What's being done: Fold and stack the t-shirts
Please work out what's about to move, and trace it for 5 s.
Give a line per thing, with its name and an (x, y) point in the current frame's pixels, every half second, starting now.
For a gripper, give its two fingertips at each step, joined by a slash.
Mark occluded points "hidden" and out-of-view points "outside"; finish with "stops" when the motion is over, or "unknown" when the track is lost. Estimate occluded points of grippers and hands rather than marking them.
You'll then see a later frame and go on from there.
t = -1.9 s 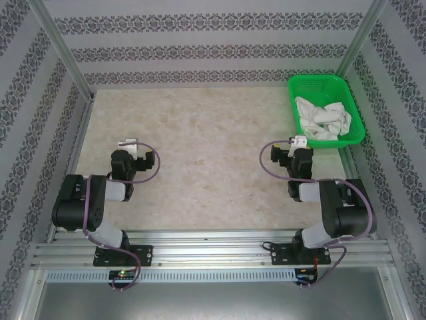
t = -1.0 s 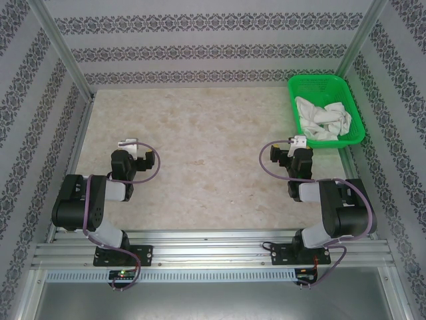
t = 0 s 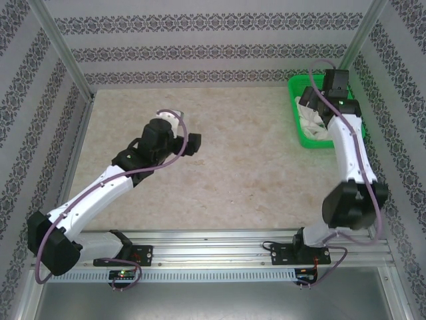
white t-shirt with dark print: (323, 120) (323, 120) (323, 120) (321, 117) (300, 100) (221, 130) (205, 149) (200, 157) (194, 158) (185, 158) (178, 157)
robot's left gripper: (171, 129)/(196, 135) (177, 143)/(200, 152) (178, 136)/(201, 144) (171, 132)/(196, 139) (159, 125)/(185, 131) (122, 112)/(154, 116) (149, 155)/(174, 158) (154, 187)/(175, 188) (169, 171)/(169, 171) (163, 154)/(163, 154) (143, 174)/(145, 174)
robot's right gripper: (308, 97)/(332, 107) (311, 116)/(325, 125) (307, 126)/(314, 131) (321, 99)/(321, 99) (280, 42)/(280, 42) (229, 29)/(230, 29) (183, 82)/(184, 82) (214, 139)/(236, 134) (226, 178)/(243, 176) (210, 175)/(218, 176) (183, 197)/(194, 195)

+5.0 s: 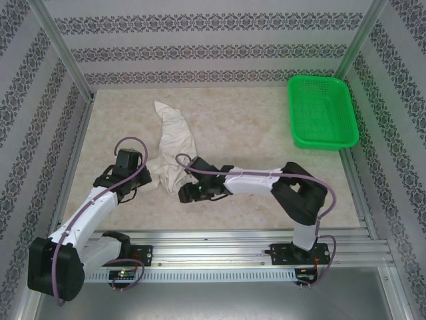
white t-shirt with dark print: (178, 157) (181, 160) (203, 160) (213, 160) stops
robot's left gripper: (143, 174)/(145, 174) (141, 177)/(151, 172) (151, 167)/(164, 161) (167, 189)/(182, 184) (182, 181)/(192, 178) (177, 174)/(178, 174) (182, 168)/(191, 167) (179, 173)/(190, 173) (177, 182)/(181, 182) (174, 170)/(176, 170) (151, 163)/(151, 163)
robot's right gripper: (183, 197)/(193, 196) (198, 178)/(198, 178) (233, 149)/(233, 149) (242, 140)/(243, 141) (243, 145)/(244, 145) (244, 147)/(245, 147) (248, 148)/(249, 148) (253, 149)/(254, 150) (254, 150)/(255, 150) (256, 150)/(257, 150) (267, 139)/(268, 139)

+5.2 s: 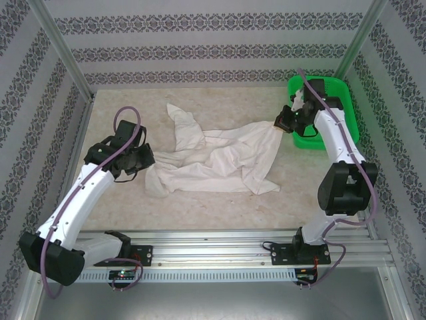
white t-shirt with dark print: (214, 159) (214, 160) (210, 159) (207, 163) (208, 165) (208, 165) (209, 165) stops
robot's left gripper: (147, 160)/(148, 160) (149, 158)/(150, 158) (145, 146)/(145, 146) (165, 157)/(165, 157) (162, 152)/(176, 145) (158, 197)/(170, 190) (152, 199)/(164, 193) (157, 197)/(165, 193) (164, 189)/(164, 189) (163, 158)/(163, 158) (155, 148)/(155, 148)
robot's right gripper: (275, 127)/(275, 127) (269, 130)/(269, 130) (271, 130)/(272, 130) (268, 137)/(268, 137) (259, 135)/(270, 140) (259, 145)/(277, 153) (259, 151)/(277, 159) (260, 153)/(278, 161) (258, 172)/(275, 180) (270, 162)/(283, 170) (262, 183)/(272, 188)

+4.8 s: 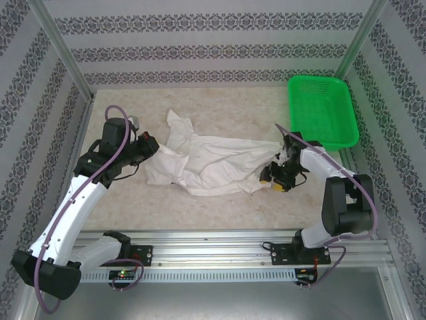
robot's left gripper: (156, 144)/(156, 144) (150, 150)/(150, 150) (144, 156)/(144, 156) (143, 166)/(144, 166) (144, 170)/(144, 170) stops
robot's right gripper: (262, 182)/(274, 188) (260, 183)/(266, 186) (263, 175)/(263, 175) (262, 187)/(263, 189) (251, 192)/(260, 196) (249, 198)/(256, 198) (247, 197)/(253, 197) (250, 186)/(250, 186) (266, 161)/(267, 161) (267, 153)/(278, 155) (269, 185)/(278, 189)

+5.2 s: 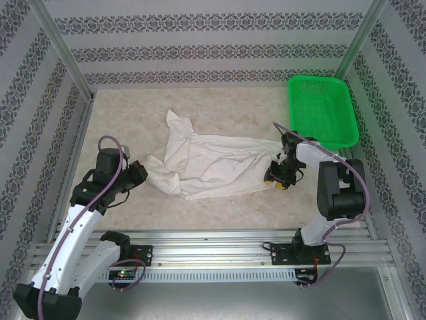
robot's right gripper: (267, 183)/(275, 187) (271, 184)/(273, 185) (273, 180)/(274, 181) (272, 170)/(279, 172) (272, 185)/(278, 189) (272, 182)/(277, 187) (273, 187)/(278, 191) (276, 186)/(279, 188) (274, 171)/(277, 173) (273, 175)/(278, 179) (271, 180)/(276, 184)

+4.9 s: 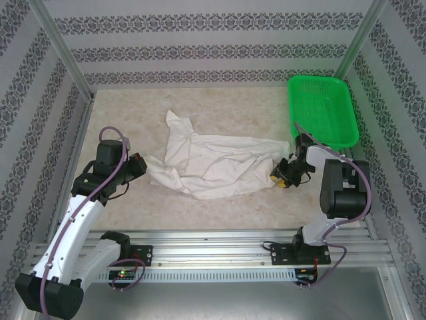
white t-shirt with dark print: (214, 163) (214, 163) (214, 164) (214, 164) (214, 164) (214, 164) (214, 164) (213, 160) (210, 149) (208, 131) (202, 115)
robot's left gripper: (143, 163)/(143, 163) (143, 163)/(143, 163) (143, 164)/(143, 164) (143, 165)/(144, 165) (142, 165)/(143, 165) (143, 163)/(143, 162) (144, 161)/(144, 161) (144, 162)/(144, 162) (138, 147)/(138, 147) (115, 93)/(115, 93) (97, 50)/(97, 50)
robot's right gripper: (272, 179)/(277, 183) (270, 181)/(270, 181) (273, 184)/(278, 189) (270, 191)/(276, 196) (274, 194)/(275, 194) (277, 170)/(277, 171) (269, 187)/(276, 193) (273, 191)/(274, 191) (277, 160)/(277, 160) (297, 103)/(297, 103) (311, 65)/(311, 65)

